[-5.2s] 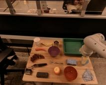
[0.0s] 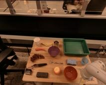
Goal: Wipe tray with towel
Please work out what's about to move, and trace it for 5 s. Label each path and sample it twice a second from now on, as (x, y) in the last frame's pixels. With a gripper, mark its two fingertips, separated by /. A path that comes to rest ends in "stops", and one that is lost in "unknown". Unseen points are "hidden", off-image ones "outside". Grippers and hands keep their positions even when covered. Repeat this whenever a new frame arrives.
light blue patterned towel: (88, 76) (88, 76) (87, 76) (87, 77) (87, 77) (87, 78) (87, 78) (87, 79) (87, 79) (87, 80) (87, 80)
robot's right gripper: (81, 83)/(79, 69) (81, 82)/(80, 68) (82, 80)/(81, 66) (87, 80)/(85, 66) (89, 81)/(86, 67) (89, 80)/(86, 68) (90, 83)/(88, 71) (90, 84)/(87, 72) (90, 84)/(87, 72) (89, 83)/(87, 73) outside/(87, 72)

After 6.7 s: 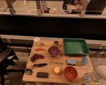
light blue patterned towel: (88, 78) (88, 78) (88, 78) (88, 79) (88, 82) (85, 82) (84, 78) (83, 70) (81, 64) (79, 61) (78, 58)
robot's right gripper: outside/(88, 73) outside/(88, 73) outside/(88, 73) (90, 84)/(89, 76) (91, 81)/(90, 79) (87, 79)/(87, 79) (86, 78)/(86, 77) (84, 69)/(84, 68) (80, 59)/(80, 58) (74, 53)/(73, 52) (73, 50)/(73, 50)

